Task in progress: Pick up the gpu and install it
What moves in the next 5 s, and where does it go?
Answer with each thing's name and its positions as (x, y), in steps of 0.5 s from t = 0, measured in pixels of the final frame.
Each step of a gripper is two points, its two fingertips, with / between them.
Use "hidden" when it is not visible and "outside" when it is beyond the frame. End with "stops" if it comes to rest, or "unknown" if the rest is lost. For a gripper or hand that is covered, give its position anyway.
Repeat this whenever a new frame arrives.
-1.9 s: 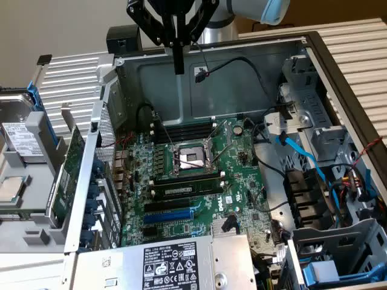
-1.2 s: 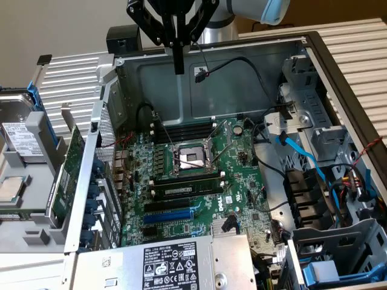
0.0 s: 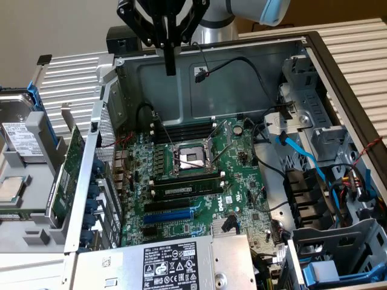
black two-finger gripper: (169, 75)/(174, 74) (155, 77)/(160, 77) (141, 79)/(145, 79) (126, 82)/(130, 81) (112, 84)/(116, 83) (97, 86)/(101, 86) (82, 89)/(86, 88) (67, 92)/(71, 91) (52, 94)/(56, 94) (36, 97)/(41, 97) (22, 99)/(26, 99)

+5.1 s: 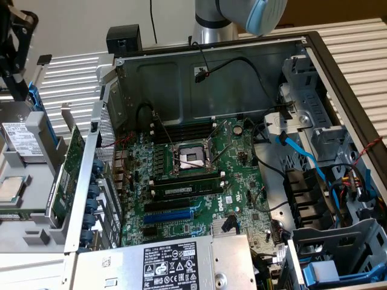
black two-finger gripper: (19, 100)/(23, 99) (11, 101)/(15, 100) (6, 101)/(10, 101) (7, 101)/(11, 101) (7, 101)/(11, 101) (7, 101)/(11, 101) (4, 102)/(15, 100) (0, 103)/(20, 100) (0, 107)/(22, 103) (0, 110)/(24, 106) (1, 116)/(27, 112)

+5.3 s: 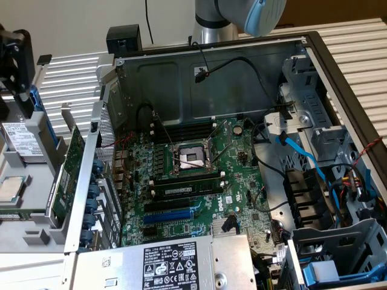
black two-finger gripper: (1, 120)/(28, 116) (4, 130)/(31, 125) (7, 135)/(33, 130) (10, 137)/(35, 132) (12, 140)/(37, 136) (14, 142)/(39, 139) (17, 145)/(41, 141) (20, 148)/(44, 143) (24, 152)/(47, 147) (27, 156)/(50, 152) (30, 159)/(53, 155)

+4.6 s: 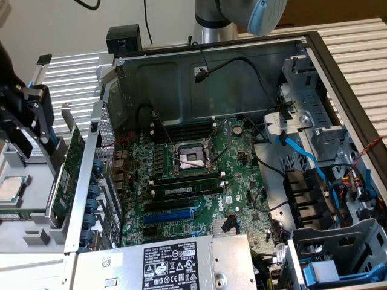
black two-finger gripper: (28, 156)/(51, 153) (31, 159)/(53, 156) (33, 162)/(55, 159) (36, 165)/(58, 161) (38, 168)/(60, 164) (40, 171)/(61, 168) (41, 173)/(62, 171) (43, 176)/(63, 174) (45, 179)/(64, 177) (47, 182)/(66, 180) (49, 184)/(67, 181)

